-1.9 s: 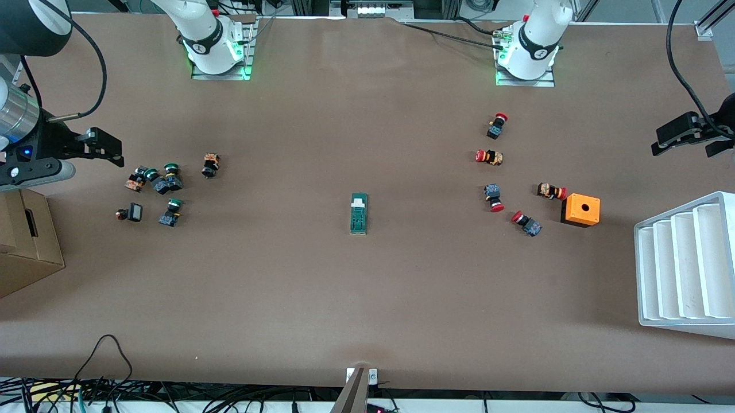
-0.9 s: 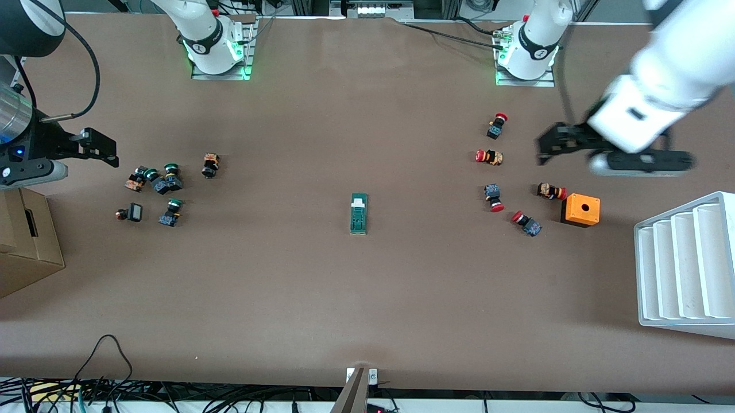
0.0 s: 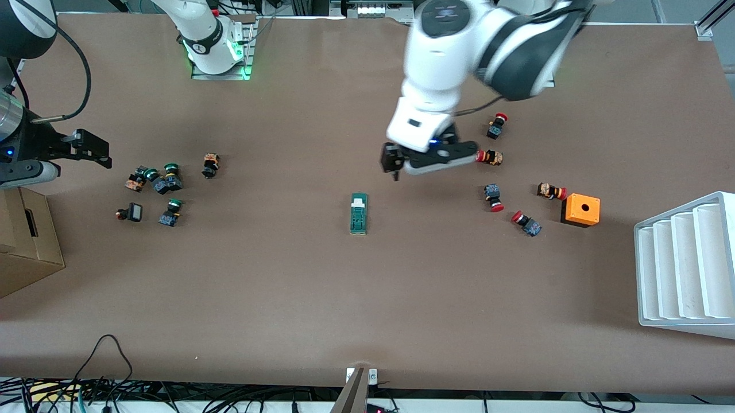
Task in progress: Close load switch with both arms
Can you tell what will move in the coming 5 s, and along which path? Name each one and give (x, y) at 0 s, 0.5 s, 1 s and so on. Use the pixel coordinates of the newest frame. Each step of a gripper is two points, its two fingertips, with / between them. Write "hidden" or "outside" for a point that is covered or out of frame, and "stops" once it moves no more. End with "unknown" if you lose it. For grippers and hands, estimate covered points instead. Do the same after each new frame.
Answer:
robot's left gripper: (393, 177)/(432, 168) (360, 185)/(394, 177) (347, 190)/(378, 186) (347, 196)/(376, 195) (344, 195)/(373, 196) (340, 197)/(367, 199) (342, 200)/(368, 201) (351, 202)/(367, 203) stops
robot's right gripper: (63, 173)/(109, 165) (64, 170)/(110, 162) (83, 186)/(125, 180) (134, 216)/(171, 220) (215, 234)/(244, 251) (278, 233)/(292, 250) (323, 220)/(332, 239) (353, 210)/(359, 226) (357, 201)/(363, 217) (354, 192)/(360, 208) (352, 194)/(359, 210)

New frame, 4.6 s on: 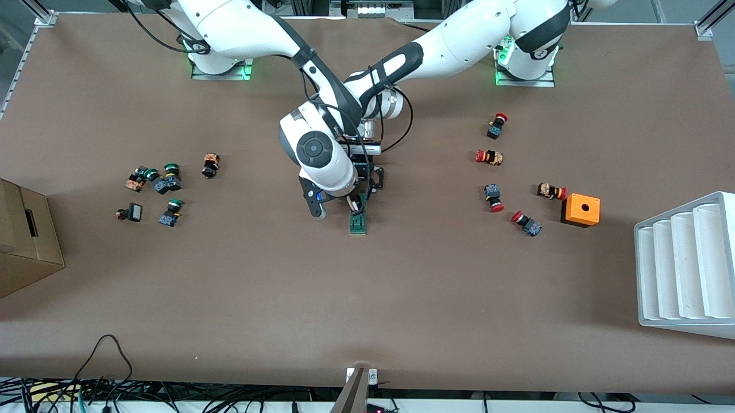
robot's right gripper: (354, 191)/(360, 207) (352, 195)/(359, 210) (355, 197)/(361, 212) (357, 198)/(362, 211) (357, 200)/(361, 210) (357, 207)/(360, 215) (357, 207)/(360, 215) (356, 211)/(359, 218) (356, 216)/(359, 223) (356, 219)/(358, 226) (356, 223)/(358, 230)

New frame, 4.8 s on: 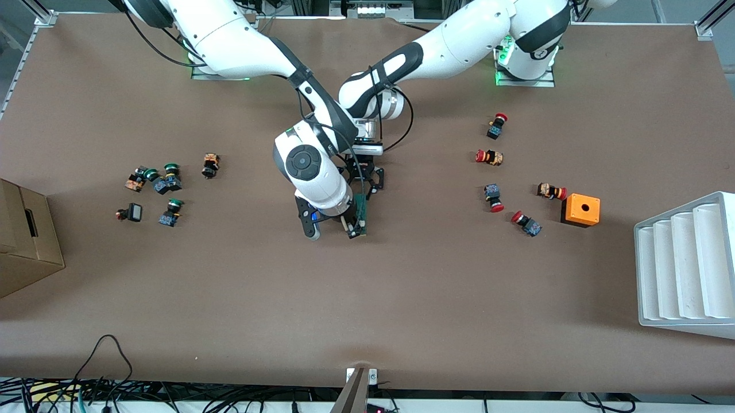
robot's left gripper: (351, 203)/(367, 203) (351, 203)/(367, 203) (351, 203)/(367, 203) (351, 203)/(367, 203) (351, 203)/(367, 203) (344, 204)/(369, 206) (341, 200)/(371, 202) (348, 183)/(381, 180) (388, 176)/(425, 170) (486, 187)/(526, 183) (589, 184)/(632, 185)
robot's right gripper: (356, 222)/(358, 229) (356, 227)/(358, 234) (354, 229)/(357, 236) (304, 231)/(314, 250) (211, 198)/(240, 215) (125, 163)/(162, 165) (101, 163)/(142, 162) (97, 170)/(139, 168) (96, 175)/(139, 173) stops

